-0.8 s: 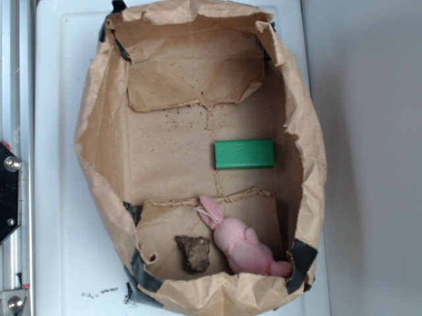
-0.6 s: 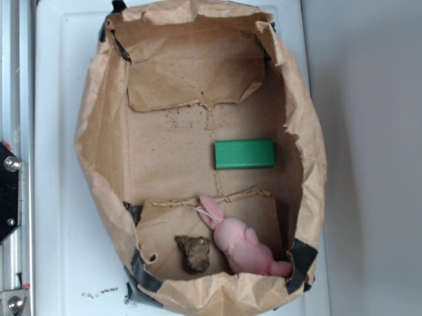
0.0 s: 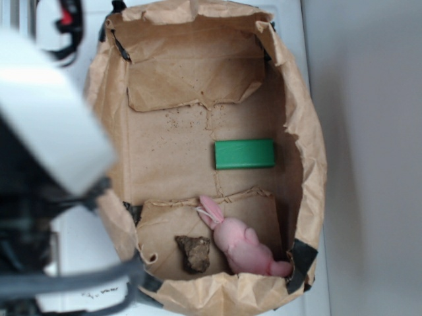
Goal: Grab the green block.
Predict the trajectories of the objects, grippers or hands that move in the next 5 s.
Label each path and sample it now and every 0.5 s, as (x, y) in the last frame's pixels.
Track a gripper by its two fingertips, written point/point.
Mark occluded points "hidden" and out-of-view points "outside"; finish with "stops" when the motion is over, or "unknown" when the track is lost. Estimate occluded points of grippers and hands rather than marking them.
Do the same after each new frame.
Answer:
black robot gripper: outside (146, 223)/(146, 72) (201, 204)/(201, 69) (200, 200)/(200, 73) (207, 195)/(206, 83) (227, 190)/(225, 95) (246, 195)/(240, 102) (263, 201)/(253, 108) (257, 181)/(251, 121) (249, 165)/(245, 132) (249, 163)/(245, 134)

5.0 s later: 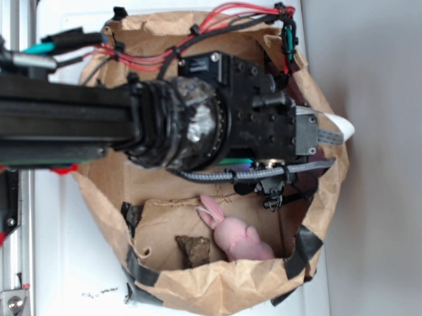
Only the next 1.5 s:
green block: (242, 149) (235, 150) (201, 151) (181, 156)
black robot gripper: (249, 163)/(245, 134) (243, 165)/(239, 135) (218, 168)/(213, 132) (203, 176)/(198, 132)

